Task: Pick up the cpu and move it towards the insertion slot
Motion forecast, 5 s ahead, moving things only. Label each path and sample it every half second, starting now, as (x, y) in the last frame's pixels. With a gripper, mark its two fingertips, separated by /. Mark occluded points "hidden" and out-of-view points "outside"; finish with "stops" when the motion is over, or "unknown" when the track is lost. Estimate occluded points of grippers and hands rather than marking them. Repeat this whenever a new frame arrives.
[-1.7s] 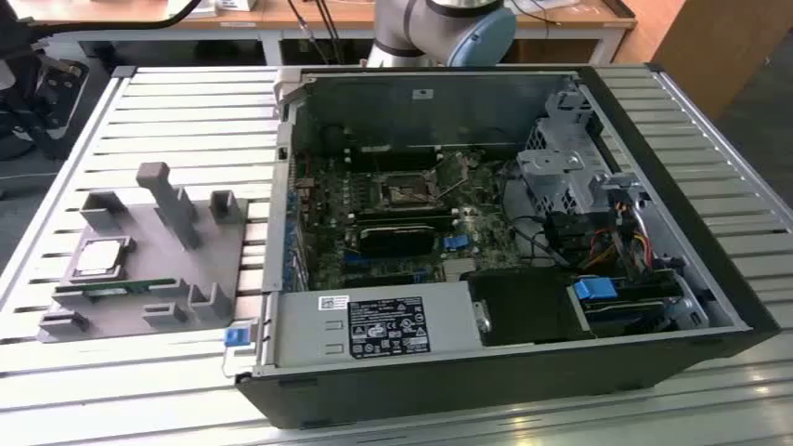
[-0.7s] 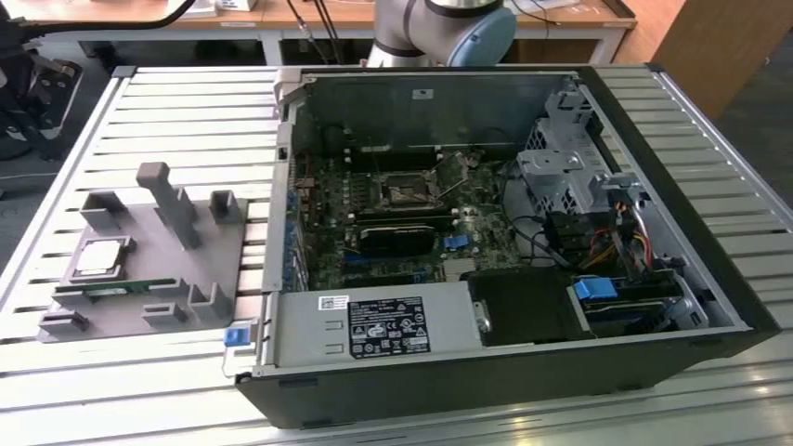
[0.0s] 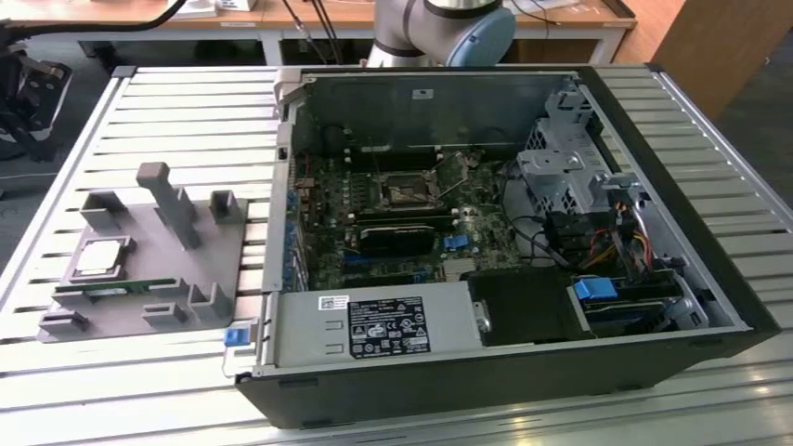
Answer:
gripper: (46, 154)/(45, 154) (45, 155)/(44, 155) (45, 157)/(44, 157) (44, 160)/(44, 160) (44, 162)/(43, 162) (43, 164)/(43, 164) (44, 166)/(43, 166) (45, 169)/(44, 169) (45, 171)/(45, 171) stops

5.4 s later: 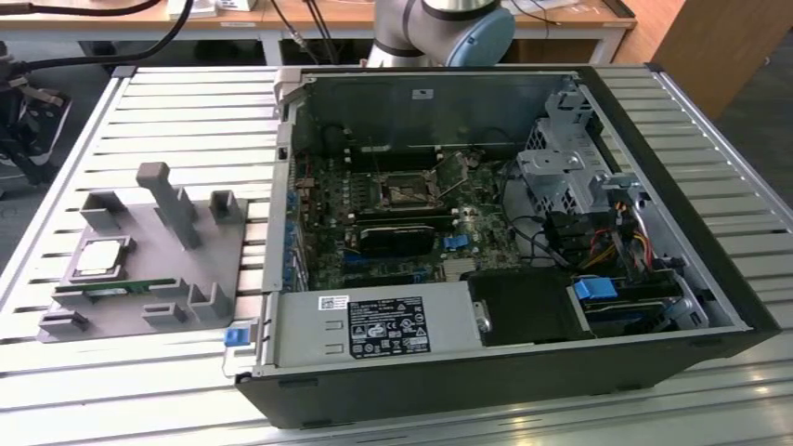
gripper: (45, 177)/(44, 177) (46, 179)/(41, 179) (55, 181)/(31, 182) (64, 183)/(22, 186) (76, 183)/(12, 187) (81, 188)/(12, 192) (85, 194)/(17, 198) (89, 200)/(23, 204) (92, 205)/(27, 209) (95, 208)/(30, 213) (96, 210)/(32, 215)

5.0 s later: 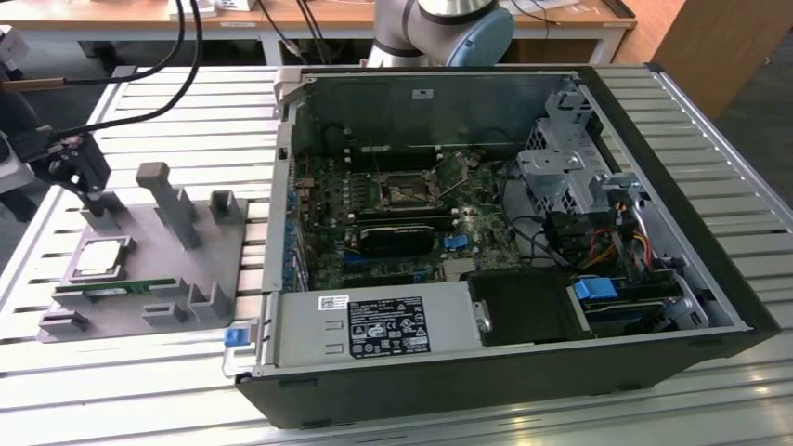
gripper: (96, 210)/(32, 215) (98, 213)/(34, 217) (100, 215)/(36, 219) (101, 217)/(38, 221) (103, 220)/(40, 224) (106, 223)/(44, 228) (108, 226)/(47, 230) (110, 226)/(50, 230) (113, 228)/(53, 232) (115, 231)/(56, 236) (117, 235)/(58, 239)

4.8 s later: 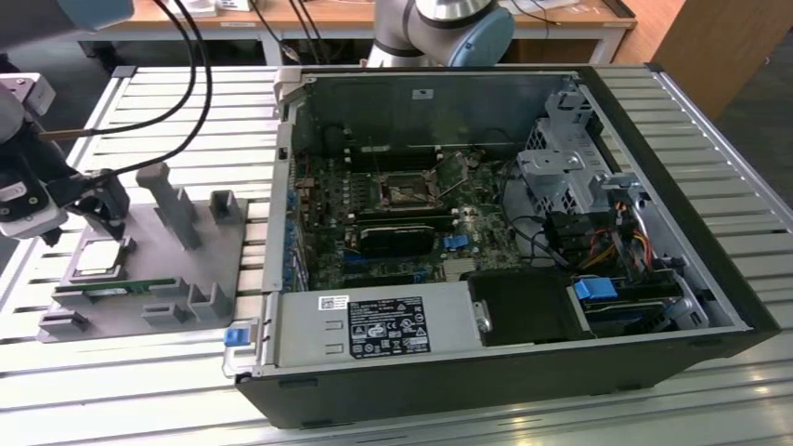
gripper: (116, 234)/(58, 238) (117, 236)/(59, 241) (118, 239)/(60, 243) (118, 241)/(60, 245) (118, 243)/(61, 248) (121, 246)/(64, 251) (123, 250)/(67, 255) (125, 252)/(69, 257) (125, 252)/(70, 257) stops

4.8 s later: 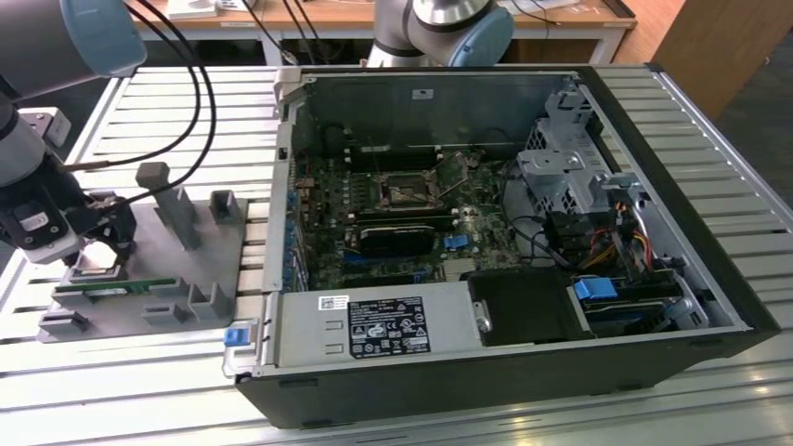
silver square CPU: (98, 256) (98, 256) (98, 256) (98, 256) (96, 255) (94, 251) (93, 249) (91, 248) (90, 247) stops
gripper: (124, 254)/(75, 259) (123, 255)/(78, 259) (121, 256)/(80, 260) (120, 257)/(82, 260) (119, 256)/(82, 259) (116, 253)/(79, 256) (115, 251)/(77, 254) (114, 251)/(76, 254) (113, 250)/(75, 253) stops

